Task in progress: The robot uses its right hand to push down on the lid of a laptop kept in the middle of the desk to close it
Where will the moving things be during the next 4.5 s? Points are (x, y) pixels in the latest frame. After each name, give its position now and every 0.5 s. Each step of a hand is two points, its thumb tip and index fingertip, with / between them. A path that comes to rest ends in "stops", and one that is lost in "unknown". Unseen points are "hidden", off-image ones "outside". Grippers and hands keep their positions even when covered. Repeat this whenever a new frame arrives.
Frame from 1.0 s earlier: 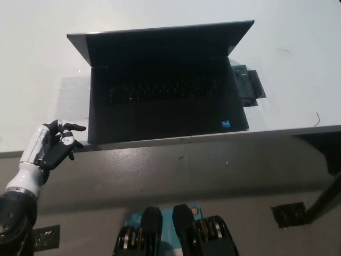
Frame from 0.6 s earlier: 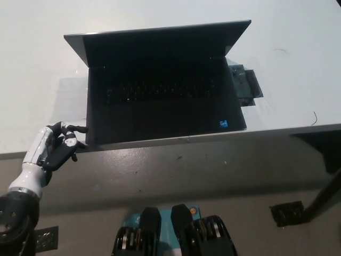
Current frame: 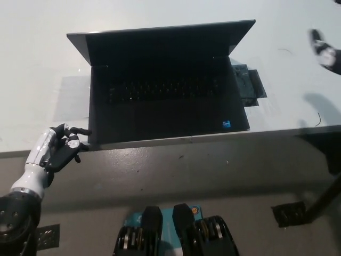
grey laptop: (163, 82) (163, 82) (163, 82) (163, 82) (165, 97) stops
left robot hand: (88, 149)/(91, 132) (95, 151)/(97, 135) (99, 153)/(101, 137) (105, 149)/(106, 135) (106, 140)/(107, 130) (104, 135)/(107, 127) (104, 136)/(107, 123) (104, 139)/(107, 123) (103, 143)/(106, 127) (102, 146)/(105, 130)
right robot hand: (313, 30)/(322, 0) (241, 24)/(237, 0) (214, 27)/(202, 0) (201, 39)/(187, 4) (201, 72)/(189, 33) (205, 105)/(199, 70) (201, 125)/(201, 94) (204, 135)/(204, 104) (230, 123)/(231, 84) (284, 140)/(289, 96)

